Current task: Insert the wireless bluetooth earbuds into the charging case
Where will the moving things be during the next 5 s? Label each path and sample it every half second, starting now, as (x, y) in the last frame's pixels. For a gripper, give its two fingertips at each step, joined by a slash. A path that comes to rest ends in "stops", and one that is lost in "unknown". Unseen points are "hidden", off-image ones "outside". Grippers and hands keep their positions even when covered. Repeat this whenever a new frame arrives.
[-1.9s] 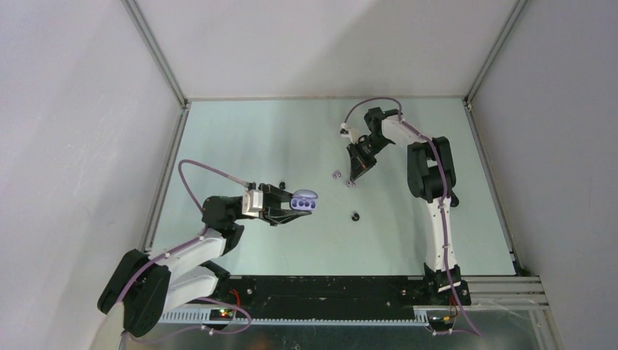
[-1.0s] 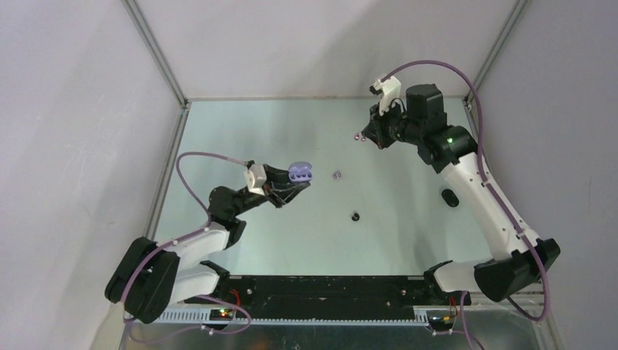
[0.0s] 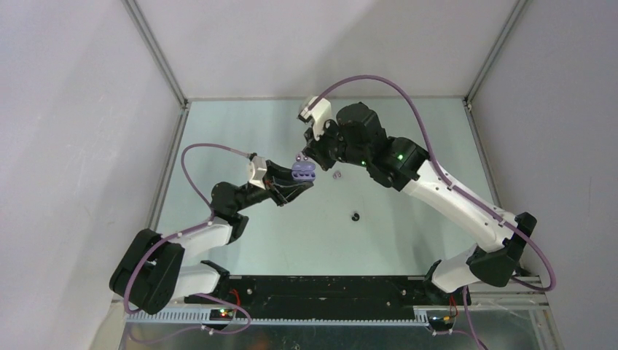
purple earbud: (301, 158) (298, 169) (298, 171) (298, 172) (297, 173) (295, 172) (293, 171) (293, 171) (293, 172) (293, 174) (294, 183)
robot's right gripper: (304, 151)/(304, 151) (298, 164)/(298, 164) (300, 165)/(300, 165) (299, 167)/(299, 167) (299, 169)/(299, 169) (301, 171)/(301, 171) (299, 170)/(299, 170) (292, 176)/(292, 176) stops

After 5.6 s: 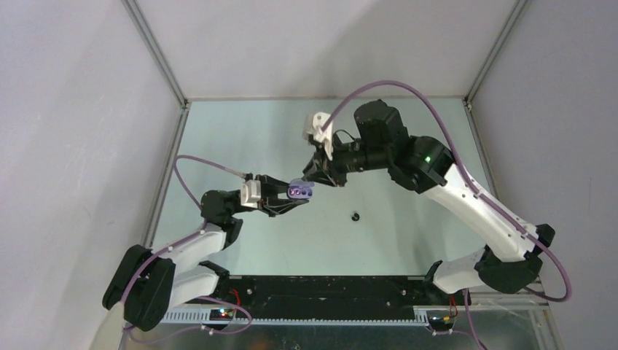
robot's right gripper: (301, 178)/(302, 173) (309, 212)/(307, 193) (303, 217)/(301, 193) (300, 217)/(298, 194) (299, 214)/(297, 190) (333, 140)/(346, 116) (336, 141)/(344, 134) (339, 165)/(345, 157) (340, 169)/(345, 162) (337, 174)/(342, 166) (335, 177)/(340, 169)

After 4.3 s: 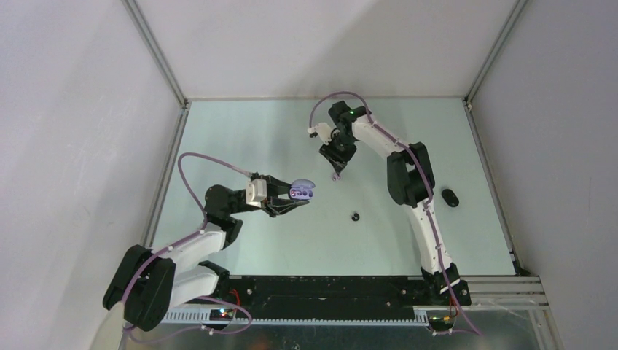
robot's right gripper: (338, 172)/(343, 165) (336, 176)/(341, 168) (336, 178)/(340, 171) (338, 181)/(341, 175) (336, 183)/(339, 177) (335, 186)/(338, 180) (334, 186)/(336, 181) (333, 186)/(335, 181) (338, 180)/(340, 177) (336, 183)/(338, 180) (336, 185)/(338, 182)

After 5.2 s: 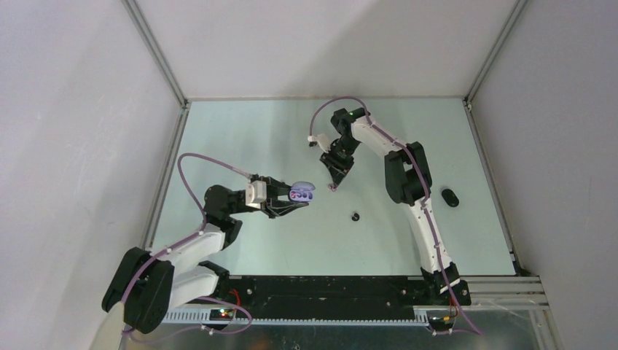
robot's right gripper: (336, 186)/(338, 182) (334, 187)/(335, 185) (332, 186)/(333, 186) (334, 185)/(337, 182) (340, 196)/(345, 195) (326, 200)/(330, 200) (334, 188)/(337, 187) (332, 188)/(334, 188) (334, 185)/(336, 185) (332, 189)/(334, 189) (326, 191)/(330, 191)

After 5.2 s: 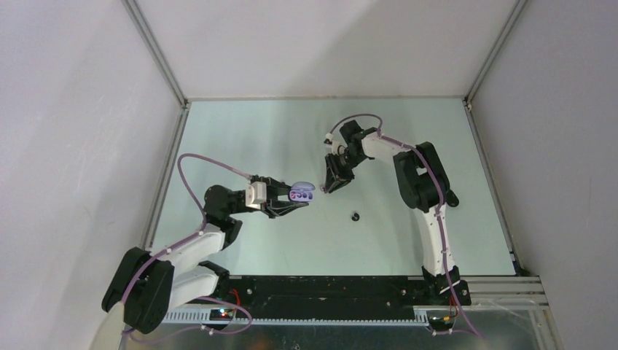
purple earbud: (323, 188) (323, 188) (323, 187) (323, 187) (323, 187) (323, 187) (322, 187) (324, 182) (327, 177) (344, 157) (349, 179)
robot's right gripper: (326, 191)/(329, 191) (324, 189)/(327, 190) (327, 182)/(328, 183) (332, 194)/(334, 195) (327, 189)/(329, 190) (326, 188)/(327, 189) (324, 187)/(327, 188) (324, 187)/(324, 187) (328, 179)/(328, 179) (345, 150)/(346, 150) (359, 156)/(360, 155)

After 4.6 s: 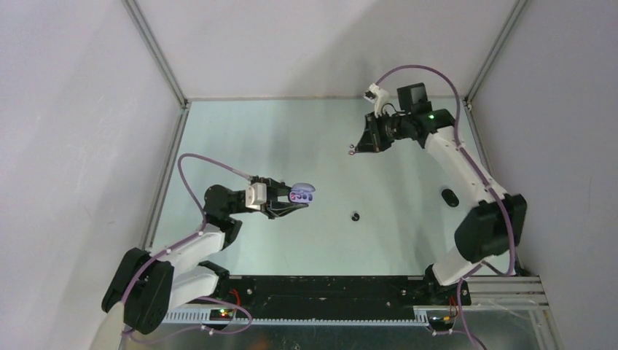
purple charging case: (301, 193) (307, 199) (313, 204) (301, 199) (288, 194) (287, 197) (288, 199) stops
purple earbud: (295, 196) (301, 200) (307, 204) (295, 200) (282, 196) (282, 199) (282, 201) stops
purple earbud: (351, 150) (348, 191) (344, 233) (344, 234) (344, 234) (343, 234) (343, 234) (343, 235) (342, 236) hidden hidden
robot's left gripper: (307, 193)/(308, 203) (316, 201)/(315, 210) (315, 207)/(314, 216) (297, 187)/(297, 197) (290, 193)/(290, 203) (290, 198)/(290, 208) stops
robot's right gripper: (356, 150)/(356, 150) (353, 165)/(354, 163) (351, 178)/(352, 175) (352, 211)/(354, 207) (350, 230)/(351, 227) (347, 234)/(349, 231) (344, 236)/(347, 232) (346, 232)/(348, 230) (351, 240)/(352, 238) (345, 246)/(346, 243) (320, 213)/(322, 208)

